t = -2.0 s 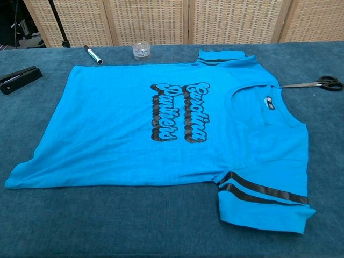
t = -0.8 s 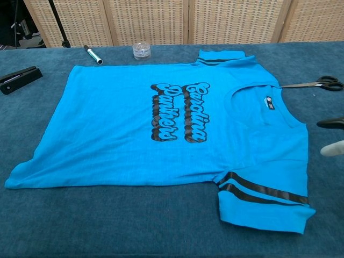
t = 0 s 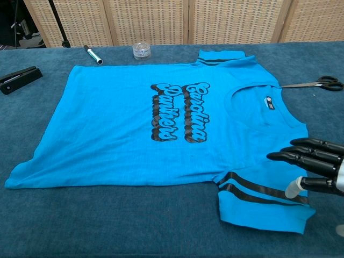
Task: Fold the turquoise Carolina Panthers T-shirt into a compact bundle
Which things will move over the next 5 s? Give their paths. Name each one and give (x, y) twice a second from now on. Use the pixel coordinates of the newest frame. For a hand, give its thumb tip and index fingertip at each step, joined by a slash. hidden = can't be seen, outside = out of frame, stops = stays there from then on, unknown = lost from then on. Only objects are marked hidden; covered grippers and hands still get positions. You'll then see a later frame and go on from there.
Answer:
left robot hand: outside outside outside outside outside outside outside (0, 180)/(14, 144) (1, 182)/(23, 147) (6, 187)/(33, 151) (13, 189)/(40, 154)
right robot hand: (337, 230)/(288, 196) (318, 228)/(276, 196) (304, 215)/(278, 197) (299, 211)/(289, 200) (306, 210)/(299, 201) (314, 207)/(307, 198) (319, 202)/(311, 192) (320, 199)/(311, 190) stops

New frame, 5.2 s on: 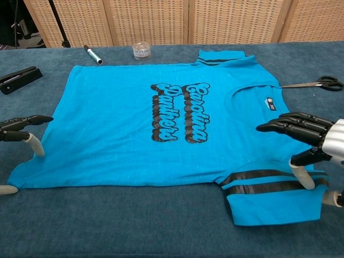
turquoise Carolina Panthers T-shirt: (178, 133) (179, 133) (180, 133) (180, 132) (182, 133) (189, 149) (183, 165) (177, 176) (176, 179) stops
left robot hand: (16, 190)/(42, 155) (20, 180)/(40, 159) (23, 163)/(35, 159) (20, 156)/(29, 155) (15, 156)/(24, 154) (3, 165)/(11, 164) (0, 185)/(2, 183) (0, 205)/(0, 201) (0, 216)/(0, 211) (0, 225)/(0, 220) (0, 199)/(0, 193)
right robot hand: (320, 197)/(311, 188) (321, 196)/(312, 187) (321, 196)/(312, 187) (323, 197)/(314, 188) (331, 206)/(322, 196) (343, 232)/(338, 221) (343, 255)/(343, 249) (343, 257)/(343, 257) stops

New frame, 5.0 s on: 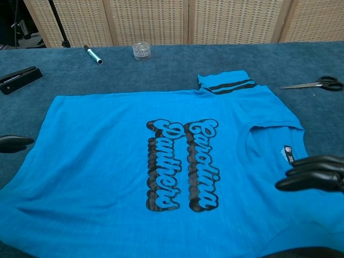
turquoise Carolina Panthers T-shirt: (175, 181) (181, 171) (184, 139) (181, 126) (174, 117) (172, 114) (173, 115) (175, 113) (176, 109) (174, 110) (169, 117)
left robot hand: (0, 199)/(0, 193) (0, 150)/(4, 147) (14, 97)/(26, 96) (29, 73)/(39, 70) (38, 66)/(46, 62) (42, 71)/(50, 67) (45, 77)/(52, 60) (40, 73)/(47, 48) (31, 64)/(38, 37) (33, 66)/(39, 39) (31, 67)/(39, 40)
right robot hand: (343, 257)/(343, 257) (343, 184)/(343, 171) (326, 114)/(319, 102) (263, 70)/(264, 59) (228, 53)/(232, 42) (220, 52)/(223, 41) (219, 56)/(221, 46) (220, 54)/(223, 43) (223, 45)/(225, 34) (227, 53)/(228, 39) (239, 45)/(237, 6)

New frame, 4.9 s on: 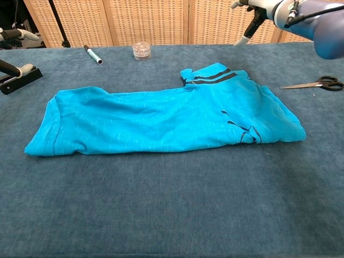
turquoise Carolina Panthers T-shirt: (169, 117) (169, 117) (169, 117) (169, 117) (169, 117) (169, 117) (169, 117) (169, 117) (168, 117) (164, 115) (139, 118)
left robot hand: (31, 66)/(38, 39) (30, 73)/(44, 44) (5, 113)/(33, 77) (1, 139)/(33, 102) (13, 150)/(45, 112) (21, 158)/(51, 119) (34, 157)/(60, 120) (40, 153)/(62, 127) (36, 149)/(48, 135) (24, 141)/(34, 131) outside
right robot hand: (235, 46)/(232, 7) (253, 43)/(255, 0) (340, 47)/(343, 3) outside outside outside outside outside outside outside outside

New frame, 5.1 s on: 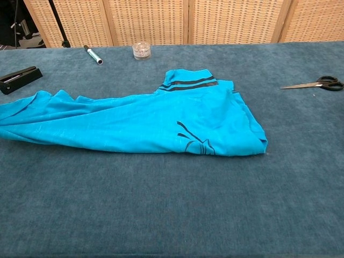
turquoise Carolina Panthers T-shirt: (133, 119) (100, 122) (73, 126) (65, 127) (65, 127) (85, 120) (100, 125) (106, 129) stops
left robot hand: outside outside outside outside outside (27, 59)/(40, 47) (72, 86)/(87, 79) (110, 122)/(128, 116) (120, 129)/(163, 81) (87, 125)/(134, 72) (56, 122)/(101, 76)

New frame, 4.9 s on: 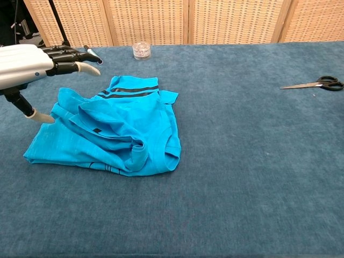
left robot hand: (53, 121)/(99, 74) (66, 127)/(107, 81) (75, 124)/(103, 101) (77, 121)/(90, 110) (80, 115)/(86, 108) (97, 98)/(104, 92) (119, 84)/(127, 78) (140, 79)/(148, 73) (154, 83)/(163, 78) (164, 90)/(172, 85) (170, 95)/(179, 90)

